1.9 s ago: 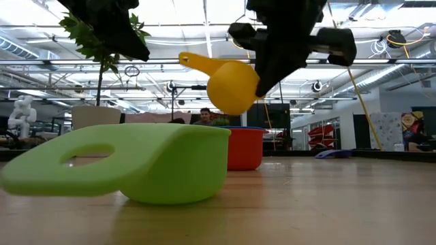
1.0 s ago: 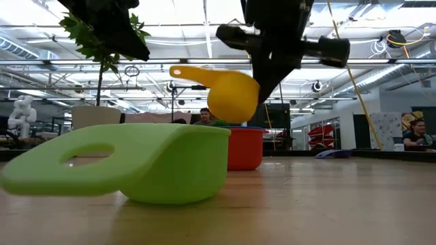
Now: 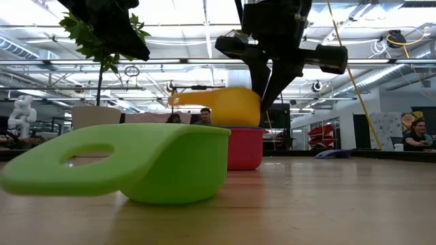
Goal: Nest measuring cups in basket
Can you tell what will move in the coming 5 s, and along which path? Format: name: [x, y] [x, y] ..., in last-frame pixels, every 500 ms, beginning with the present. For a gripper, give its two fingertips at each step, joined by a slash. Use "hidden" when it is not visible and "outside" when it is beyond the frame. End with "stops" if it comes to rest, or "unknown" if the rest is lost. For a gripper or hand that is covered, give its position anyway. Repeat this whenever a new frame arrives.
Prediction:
yellow measuring cup: [228, 108] [229, 117] [230, 122] [230, 122] [230, 122] [232, 132] [233, 138] stops
robot's left gripper: [149, 61]/[149, 56] [149, 61]/[149, 56] [149, 61]/[149, 56] [149, 60]/[149, 56] [148, 58]/[147, 53] [148, 58]/[148, 53] [148, 58]/[147, 52] [151, 68]/[146, 59] [153, 75]/[142, 60] [181, 107]/[168, 98] [190, 127]/[178, 126]
robot's right gripper: [260, 113]/[255, 112] [258, 113]/[250, 110] [258, 111]/[242, 106] [257, 76]/[244, 73] [247, 101]/[247, 101] [256, 109]/[256, 109] [235, 74]/[235, 74] [265, 104]/[265, 104] [272, 110]/[266, 106] [280, 86]/[276, 84] [296, 94]/[291, 92]

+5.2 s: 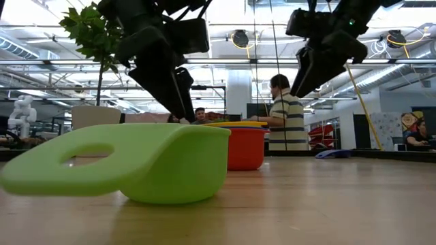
robot's left gripper: [194, 122]/[182, 118] [191, 132]/[181, 128] [197, 139]/[190, 138] [195, 140]/[192, 138] [194, 140]/[192, 138] [197, 117]/[191, 113] [172, 63]/[157, 49] [148, 44]/[128, 24] [125, 21]/outside [115, 22]/outside [117, 65]/[72, 38]
robot's right gripper: [296, 96]/[291, 94] [293, 94]/[288, 92] [293, 93]/[288, 92] [293, 93]/[288, 92] [293, 93]/[288, 92] [293, 93]/[288, 92] [282, 20]/[267, 26] [307, 39]/[273, 44] [278, 34]/[237, 36] [262, 34]/[211, 41] [244, 64]/[198, 68]

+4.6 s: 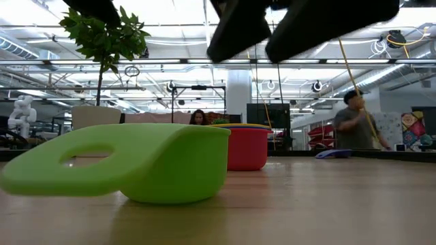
green measuring cup: [134, 162] [134, 162] [134, 162] [134, 162] [125, 162] [130, 159] [153, 157] [173, 156] stops
robot's left gripper: [120, 26]/outside [122, 59]/[79, 28] [97, 93]/[55, 70] [129, 91]/[128, 90] [136, 137]/[136, 137] [171, 144]/[170, 144] [190, 145]/[190, 145] [196, 99]/[195, 98] [142, 63]/[125, 46] [121, 73]/[87, 45] [117, 69]/[95, 50]
robot's right gripper: [260, 55]/[209, 58] [251, 80]/[204, 80] [246, 105]/[208, 101] [246, 44]/[218, 50] [245, 30]/[223, 36] [249, 22]/[225, 31] [255, 10]/[230, 23] [268, 42]/[239, 48] [239, 56]/[215, 58] [214, 104]/[192, 96] [218, 138]/[196, 127]

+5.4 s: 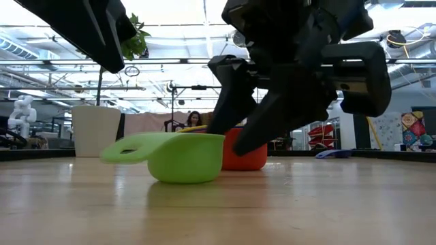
green measuring cup: [174, 155] [185, 147] [200, 150] [183, 111] [200, 93] [213, 82] [220, 101] [227, 120] [230, 132] stops
robot's left gripper: [117, 68]/[95, 50] [117, 69]/[95, 50] [117, 69]/[95, 51] [112, 69]/[88, 50] [119, 11]/outside outside outside outside outside [114, 35]/[96, 19] [117, 39]/[100, 24]
robot's right gripper: [230, 151]/[206, 139] [234, 156]/[219, 149] [223, 151]/[222, 150] [202, 98]/[202, 98] [214, 96]/[214, 96] [225, 82]/[225, 82] [231, 94]/[231, 94] [233, 113]/[232, 112] [230, 110]/[227, 110] [246, 55]/[244, 57] outside

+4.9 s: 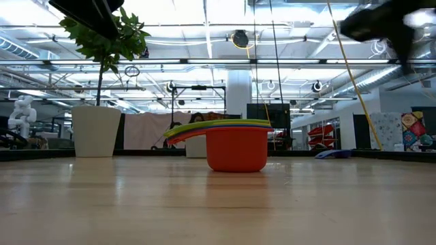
robot's left gripper: [116, 37]/[98, 22] [137, 47]/[124, 37] outside outside outside outside outside outside outside outside outside
robot's right gripper: outside/[407, 81] outside outside outside outside outside outside outside outside outside outside

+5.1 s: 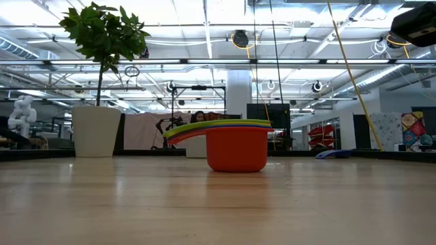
robot's left gripper: outside outside outside outside outside outside outside outside outside [42, 100]/[40, 100] [166, 83]/[164, 83]
robot's right gripper: outside outside outside outside outside outside outside outside outside/[420, 89] [406, 103]/[393, 98] outside/[425, 98]

